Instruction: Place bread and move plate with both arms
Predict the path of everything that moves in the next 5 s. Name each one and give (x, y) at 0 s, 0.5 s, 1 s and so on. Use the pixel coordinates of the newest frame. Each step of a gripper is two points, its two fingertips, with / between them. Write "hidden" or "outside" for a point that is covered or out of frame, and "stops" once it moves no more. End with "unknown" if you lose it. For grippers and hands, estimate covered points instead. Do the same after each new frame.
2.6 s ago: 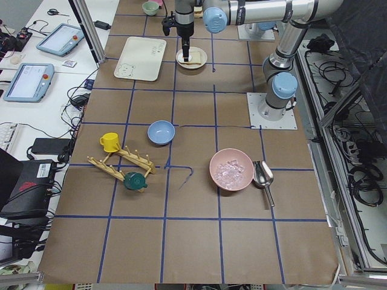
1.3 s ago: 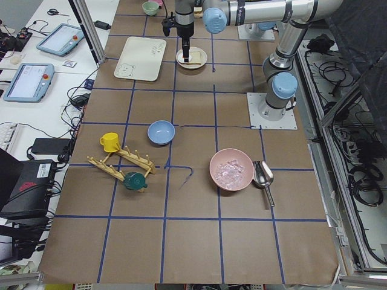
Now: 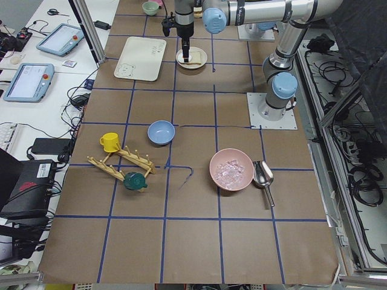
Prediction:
robot's right gripper: outside outside outside (184, 2)/outside (188, 8)/(188, 2) (190, 13)/(190, 9) (191, 14)/(192, 11) (193, 14)/(193, 12) (193, 13)/(193, 13) (193, 12)/(193, 12) (194, 6)/(194, 6)

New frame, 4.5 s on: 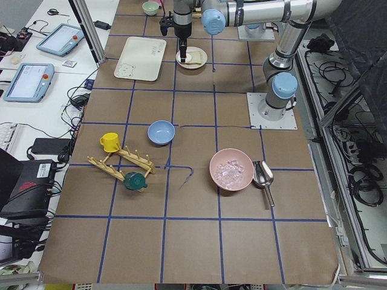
top bread slice: hidden hidden (195, 15) (194, 24) (193, 34) (192, 44) (191, 49) (191, 51) stops
robot's left gripper: (183, 64)/(183, 52) (183, 64)/(183, 52) (184, 64)/(183, 52) (183, 64)/(183, 52) (183, 64)/(183, 52) (183, 64)/(183, 52) (183, 64)/(183, 52) (183, 64)/(183, 52) (183, 64)/(183, 52) (182, 68)/(181, 56) (177, 70)/(178, 58)
robot's right gripper: (193, 12)/(193, 12) (194, 6)/(194, 6) (192, 3)/(192, 3) (189, 15)/(189, 15) (191, 34)/(191, 34) (191, 43)/(191, 43) (191, 47)/(191, 47) (188, 49)/(188, 45) (182, 33)/(182, 24) (179, 2)/outside outside

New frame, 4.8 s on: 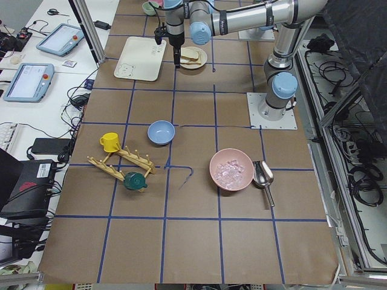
cream plate with bread and egg: (192, 58) (192, 58) (192, 58) (191, 58) (190, 58) (188, 57) (175, 54) (162, 52) (149, 51) (138, 56) (138, 56)
robot's left gripper: (179, 69)/(179, 57) (178, 72)/(180, 60) (182, 73)/(185, 62) (186, 74)/(188, 65) (187, 71)/(187, 71) (183, 64)/(183, 64) (175, 58)/(175, 58) (157, 60)/(157, 59) (140, 63)/(141, 62) (135, 68)/(135, 67) (132, 67)/(134, 62)

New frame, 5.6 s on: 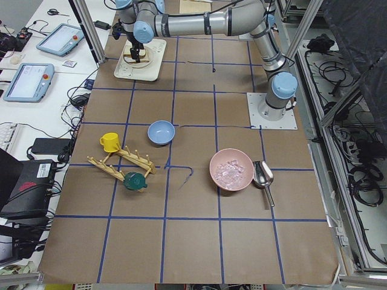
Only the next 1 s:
robot's left gripper: (140, 63)/(143, 51) (163, 56)/(164, 44) (182, 57)/(181, 45)

